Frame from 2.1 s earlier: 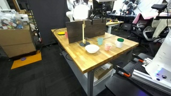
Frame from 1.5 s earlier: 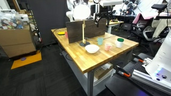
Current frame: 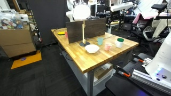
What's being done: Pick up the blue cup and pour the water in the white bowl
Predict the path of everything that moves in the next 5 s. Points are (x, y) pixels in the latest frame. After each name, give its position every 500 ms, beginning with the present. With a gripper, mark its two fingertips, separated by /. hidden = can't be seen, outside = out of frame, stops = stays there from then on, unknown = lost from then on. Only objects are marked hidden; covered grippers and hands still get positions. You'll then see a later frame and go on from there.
gripper: (119, 26)/(110, 28) (119, 26)/(110, 28) (119, 26)/(110, 29) (117, 25)/(109, 28) (117, 26)/(109, 28) (113, 24)/(105, 26) (111, 24)/(103, 26) (111, 24)/(103, 26) (108, 26)/(100, 27) stops

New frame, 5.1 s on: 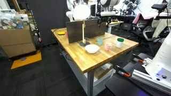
gripper: (107, 27)/(100, 27) (106, 27)/(99, 25) (107, 27)/(101, 26) (107, 28)/(100, 26) (107, 29)/(101, 26) (106, 35)/(101, 31) (107, 35)/(101, 32) (105, 37)/(100, 33) (104, 39)/(100, 35) (104, 40)/(99, 37) (104, 40)/(99, 38)

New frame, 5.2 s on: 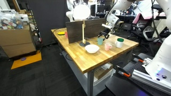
light blue cup: (100, 41) (100, 41) (100, 40) (100, 40) (100, 39) (100, 38) (99, 38) (99, 38) (95, 40) stops
gripper: (103, 41)/(99, 38) (102, 42)/(98, 40) (102, 41)/(99, 39) (102, 40)/(98, 39) (103, 40)/(98, 39) (103, 39)/(98, 39) (103, 38)/(98, 38) (103, 38)/(97, 38) (97, 41)/(92, 41) (97, 41)/(93, 40) (96, 39)/(92, 38)

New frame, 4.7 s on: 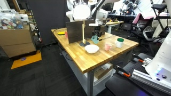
light blue cup: (95, 39) (94, 40) (94, 40) (95, 40) (98, 40) (101, 40) (100, 39) stops
gripper: (98, 40)/(94, 39) (96, 40)/(92, 39) (97, 41)/(92, 40) (98, 39)/(93, 39) (100, 42)/(96, 42) (104, 40)/(100, 41) (103, 38)/(98, 39) (103, 38)/(99, 40) (103, 37)/(99, 39) stops

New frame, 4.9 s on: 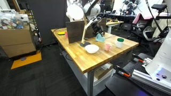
light blue cup: (100, 38) (100, 38) (100, 40) (100, 42) (101, 42) (102, 42) (102, 42) (101, 41) (98, 42) (98, 43) (99, 42)
gripper: (103, 37)/(98, 39) (102, 37)/(99, 39) (100, 40)/(98, 41) (101, 41)/(99, 43) (102, 41)/(100, 43) (103, 41)/(101, 43) (103, 41)/(101, 43) (103, 40)/(101, 42) (100, 41)/(97, 42) (100, 43)/(98, 44) (101, 42)/(99, 42)

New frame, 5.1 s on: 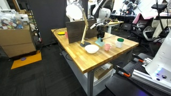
light blue cup: (100, 42) (102, 41) (103, 39) (103, 39) (103, 39) (104, 39) (102, 40) (100, 40) (100, 41) (102, 42) (103, 42)
gripper: (102, 42)/(99, 42) (104, 41)/(102, 41) (105, 39)/(102, 39) (107, 38)/(105, 38) (106, 39)/(103, 39) (106, 39)/(103, 39) (104, 40)/(102, 39) (102, 41)/(99, 40) (103, 41)/(99, 40) (105, 41)/(101, 40) (108, 38)/(104, 37)

